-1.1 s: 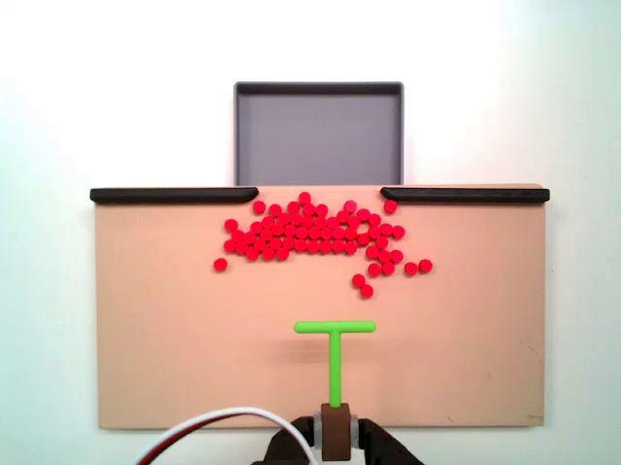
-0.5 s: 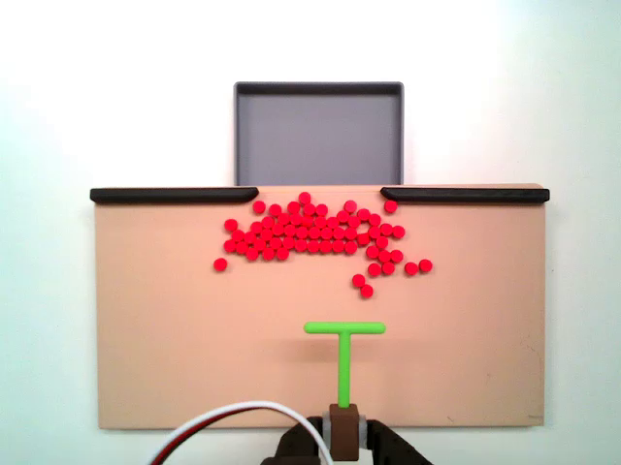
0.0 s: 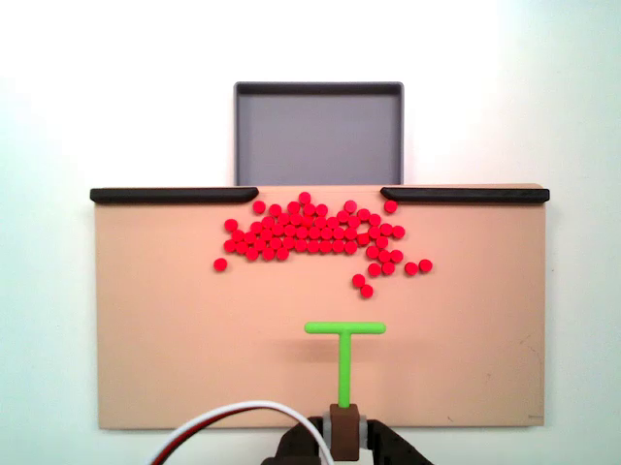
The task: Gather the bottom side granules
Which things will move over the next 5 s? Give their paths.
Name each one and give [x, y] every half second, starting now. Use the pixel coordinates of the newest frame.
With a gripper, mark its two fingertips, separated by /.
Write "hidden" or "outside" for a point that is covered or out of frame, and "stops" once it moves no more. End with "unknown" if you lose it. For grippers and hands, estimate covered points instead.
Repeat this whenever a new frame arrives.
green T-shaped pusher with brown handle: [344, 387] [347, 388] [349, 388] [364, 381] [384, 371] [389, 365] [392, 356] [389, 330] [382, 312] [364, 334] [337, 358]
red granule: [358, 281] [358, 281] [358, 281] [358, 281] [358, 281] [358, 281] [358, 280] [354, 270] [345, 250] stops
red granule: [367, 291] [367, 291] [367, 291] [367, 291] [367, 291] [367, 291] [367, 288] [366, 270] [360, 248] stops
red granule: [374, 269] [374, 269] [374, 269] [374, 269] [374, 269] [374, 269] [374, 269] [376, 262] [378, 246] stops
red granule: [388, 268] [388, 268] [388, 268] [388, 268] [388, 268] [388, 268] [388, 268] [389, 264] [391, 245] stops
red granule: [410, 268] [410, 268] [410, 268] [410, 268] [410, 268] [410, 268] [410, 268] [411, 264] [414, 244] stops
red granule: [397, 256] [397, 256] [397, 256] [397, 256] [397, 256] [397, 256] [397, 256] [398, 253] [403, 243] stops
red granule: [384, 256] [384, 256] [384, 256] [384, 256] [384, 256] [384, 256] [384, 256] [384, 251] [381, 233] stops
red granule: [372, 252] [372, 252] [372, 252] [372, 252] [372, 252] [372, 252] [372, 252] [371, 249] [369, 238] stops
black robot gripper: [326, 417]/[363, 418] [328, 417]/[365, 419] [331, 417]/[368, 419] [348, 411]/[383, 412] [370, 401]/[404, 400] [375, 394]/[408, 393] [378, 385]/[411, 384] [375, 358]/[409, 357] [368, 339]/[401, 339] [348, 361]/[383, 362] [319, 386]/[354, 388]

